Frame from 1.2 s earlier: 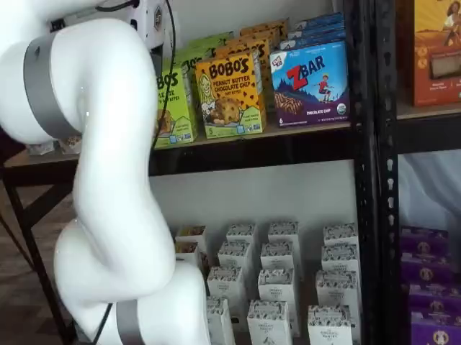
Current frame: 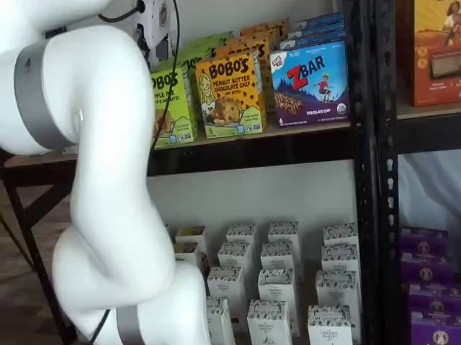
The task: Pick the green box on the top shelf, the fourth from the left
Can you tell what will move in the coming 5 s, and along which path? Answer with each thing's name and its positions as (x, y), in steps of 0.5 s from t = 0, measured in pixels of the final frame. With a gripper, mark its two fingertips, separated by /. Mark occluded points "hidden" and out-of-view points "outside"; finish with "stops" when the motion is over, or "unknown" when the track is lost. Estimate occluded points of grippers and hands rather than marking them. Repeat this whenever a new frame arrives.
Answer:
white gripper with black fingers: (152, 93)/(162, 76) (156, 92)/(166, 75) (160, 90)/(170, 75) (164, 88)/(174, 74) (164, 91)/(174, 76) (164, 96)/(173, 81) (164, 97)/(173, 83) (164, 99)/(172, 84) (164, 99)/(172, 86) (165, 97)/(171, 88) (166, 95)/(170, 90)

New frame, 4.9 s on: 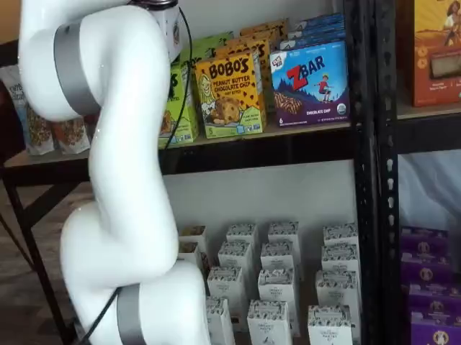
green Bobo's apple pie box: (166, 106) (166, 106) (166, 103) (165, 102) (164, 101) (161, 99) (157, 96) (153, 91) (155, 90) (159, 95) (164, 101)
white gripper with black fingers: (166, 95)/(170, 90) (166, 95)/(170, 90) (166, 92)/(170, 87) (165, 91)/(169, 86) (164, 89)/(168, 84) (162, 87)/(166, 82) (158, 83)/(162, 78) (155, 79)/(159, 74) (157, 77)/(160, 72) (160, 82)/(164, 76) (164, 88)/(167, 83)

